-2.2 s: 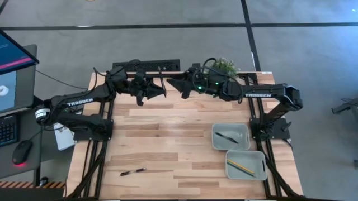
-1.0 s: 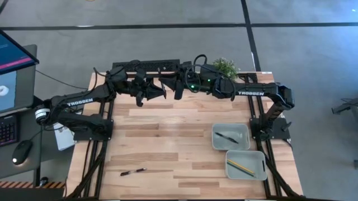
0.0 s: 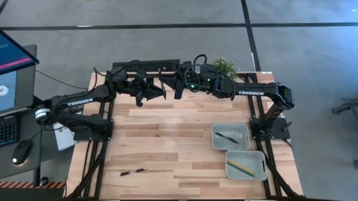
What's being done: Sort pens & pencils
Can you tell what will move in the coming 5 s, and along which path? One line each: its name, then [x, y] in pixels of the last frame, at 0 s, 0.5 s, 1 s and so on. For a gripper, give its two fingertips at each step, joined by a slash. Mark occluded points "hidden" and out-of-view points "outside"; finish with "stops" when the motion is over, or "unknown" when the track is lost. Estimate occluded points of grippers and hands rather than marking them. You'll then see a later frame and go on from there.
black pen: [162, 84] [162, 84] [162, 84] [165, 88] [190, 106] [215, 126] [227, 138] [227, 138] [227, 141] [227, 143] [227, 144]
robot's left gripper: [165, 92]/[165, 92] [166, 91]/[165, 92] [166, 90]/[165, 93] [158, 91]/[158, 95] [149, 87]/[150, 91] [153, 89]/[154, 93] [152, 86]/[154, 89] [152, 85]/[154, 88] [151, 87]/[153, 89] [150, 88]/[152, 91] [152, 85]/[153, 89]
robot's right gripper: [159, 78]/[160, 77] [160, 78]/[160, 77] [160, 78]/[160, 77] [161, 79]/[162, 77] [184, 103]/[184, 101] [208, 123]/[209, 121] [224, 129]/[224, 127] [226, 134]/[226, 133] [227, 136]/[227, 135] [224, 138]/[225, 135] [224, 132]/[225, 127]

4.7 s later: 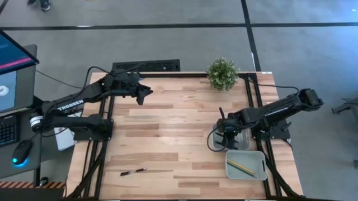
robot's left gripper: [150, 88]/[152, 91] [147, 88]/[149, 93] [135, 114]/[136, 118] [132, 131]/[133, 139] [126, 149]/[128, 158] [124, 166]/[125, 175] [124, 164]/[127, 172] [124, 164]/[126, 172] [126, 167]/[128, 175] [125, 171]/[127, 179] [125, 171]/[127, 179]
robot's right gripper: [224, 138]/[225, 134] [218, 125]/[219, 120] [205, 114]/[206, 110] [201, 112]/[203, 107] [200, 111]/[201, 107] [190, 111]/[192, 106] [192, 107]/[194, 102] stops

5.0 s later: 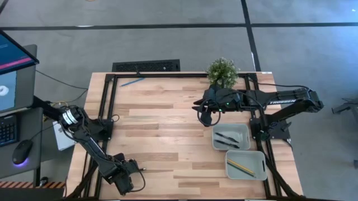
black pen with clear barrel: [133, 172] [133, 172] [133, 172] [132, 170] [135, 165] [147, 147] [159, 130] [170, 113] [174, 104] stops
robot's left gripper: [125, 171]/[127, 179] [124, 171]/[126, 179] [125, 170]/[127, 177] [126, 172]/[127, 173] [130, 171]/[130, 172] [145, 152]/[146, 153] [165, 126]/[166, 127] [172, 114]/[173, 116] [175, 111]/[176, 112] stops
robot's right gripper: [192, 108]/[194, 103] [192, 108]/[194, 103] [192, 108]/[194, 103] [192, 108]/[194, 103] [192, 108]/[194, 103] [190, 110]/[191, 105] [185, 102]/[186, 97] [185, 101]/[186, 93] [182, 96]/[184, 89] [171, 99]/[173, 91] [170, 100]/[171, 93]

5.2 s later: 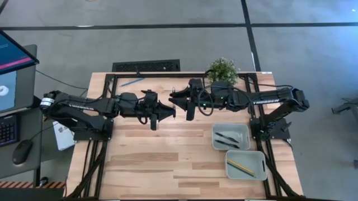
black pen with clear barrel: [174, 103] [174, 104] [174, 104] [193, 116] [212, 128] [227, 138] stops
robot's left gripper: [175, 110]/[176, 111] [175, 110]/[176, 111] [175, 109]/[176, 112] [168, 113]/[168, 119] [161, 109]/[162, 115] [161, 108]/[162, 114] [161, 107]/[162, 113] [160, 105]/[162, 111] [155, 104]/[157, 110] [154, 103]/[157, 108] [147, 82]/[151, 87]
robot's right gripper: [169, 99]/[170, 95] [170, 98]/[170, 96] [170, 98]/[170, 96] [172, 102]/[173, 100] [208, 121]/[209, 119] [218, 132]/[219, 129] [223, 138]/[224, 136] [223, 138]/[224, 135] [218, 137]/[218, 134] [213, 105]/[214, 101] [220, 81]/[222, 78]

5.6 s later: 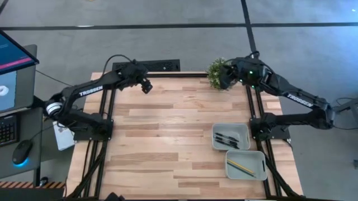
robot's left gripper: [141, 72]/[149, 80] [139, 71]/[146, 79] [129, 72]/[138, 78] [129, 75]/[137, 81] [131, 77]/[138, 84] [130, 80]/[137, 85] [129, 84]/[136, 89] [129, 84]/[136, 89] [130, 86]/[134, 89] [131, 87]/[134, 89] [133, 88]/[134, 89]
robot's right gripper: [221, 68]/[223, 66] [209, 67]/[211, 65] [206, 66]/[208, 64] [205, 67]/[207, 65] stops

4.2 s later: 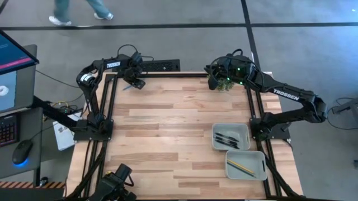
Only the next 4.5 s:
blue pencil: [134, 84] [135, 85] [136, 86] [136, 86] [135, 86] [139, 89] [154, 87] [171, 82] [187, 82] [191, 78]
robot's left gripper: [130, 86]/[134, 89] [132, 87]/[134, 89] [133, 88]/[133, 88] [133, 88]/[134, 88] [134, 88]/[134, 88] [137, 92]/[137, 92] [153, 85]/[153, 85] [169, 82]/[169, 82] [186, 84]/[186, 84] [191, 80]/[191, 80]

